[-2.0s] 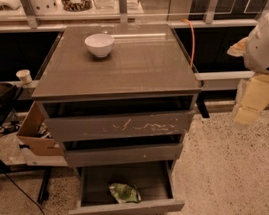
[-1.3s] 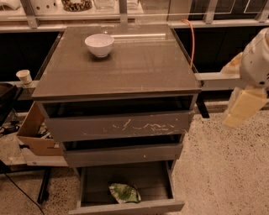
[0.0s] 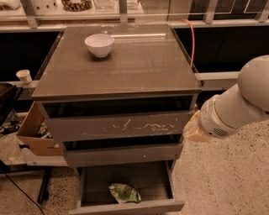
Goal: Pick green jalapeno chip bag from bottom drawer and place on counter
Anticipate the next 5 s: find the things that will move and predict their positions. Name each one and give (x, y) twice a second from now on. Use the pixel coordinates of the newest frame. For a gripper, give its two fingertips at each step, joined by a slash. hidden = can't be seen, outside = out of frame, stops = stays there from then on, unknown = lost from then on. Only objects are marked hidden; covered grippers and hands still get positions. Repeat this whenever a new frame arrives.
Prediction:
robot gripper: (185, 136)/(184, 132) (173, 151)/(172, 148) (166, 159)/(165, 155) (161, 161)/(161, 158) (157, 164)/(156, 161) (150, 168)/(149, 165) (144, 174)/(143, 171) (142, 181)/(141, 178) (138, 189)/(137, 186) (132, 195)/(131, 192) (132, 196)/(131, 193)

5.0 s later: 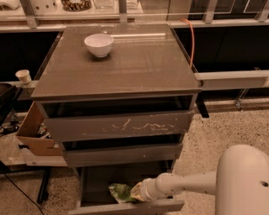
green jalapeno chip bag: (124, 193) (124, 193) (124, 193) (124, 193) (124, 193) (124, 193) (123, 188) (122, 187) stops
robot gripper: (132, 196)/(131, 193) (130, 195)/(129, 192) (126, 193)/(125, 190) (124, 192)/(124, 189) (121, 191)/(121, 188) (121, 190)/(120, 187) (119, 197)/(122, 180) (121, 200)/(125, 174) (122, 204)/(127, 169) (121, 199)/(126, 169) (121, 197)/(127, 168)

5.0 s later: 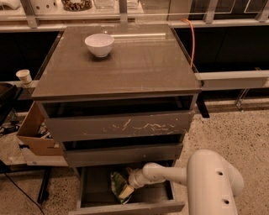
green jalapeno chip bag: (121, 187) (120, 185) (119, 183) (119, 182) (120, 183) (124, 185) (129, 187) (128, 186) (127, 184) (125, 174) (124, 164)
robot gripper: (121, 197)/(127, 168) (121, 195)/(126, 173) (122, 193)/(125, 177) (123, 191)/(125, 181) (126, 189)/(127, 184) (131, 190)/(133, 183) (138, 191)/(138, 184) (137, 191)/(137, 184) (137, 189)/(137, 182) (136, 180)/(136, 173) (136, 172)/(136, 164)

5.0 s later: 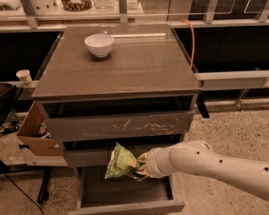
green jalapeno chip bag: (124, 164) (125, 155) (126, 145) (127, 139) (127, 139) (125, 134) (121, 116) (119, 100) (117, 88) (118, 74) (119, 66)
robot gripper: (136, 172)/(136, 164) (137, 162)/(137, 154) (138, 151)/(138, 144) (139, 145)/(139, 137) (138, 145)/(139, 137) (137, 139)/(137, 130) (135, 120)/(135, 111) (135, 103)/(135, 95) (132, 91)/(132, 83) (131, 76)/(131, 69) (131, 68)/(131, 62)

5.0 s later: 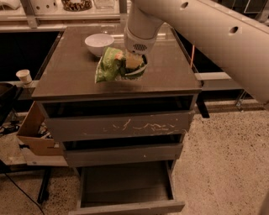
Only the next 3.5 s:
robot gripper: (131, 68)/(131, 62) (130, 66)/(130, 60) (129, 67)/(129, 60) (128, 68)/(128, 62) (128, 70)/(128, 64) (128, 71)/(128, 64) (127, 72)/(127, 63) (124, 79)/(125, 58)

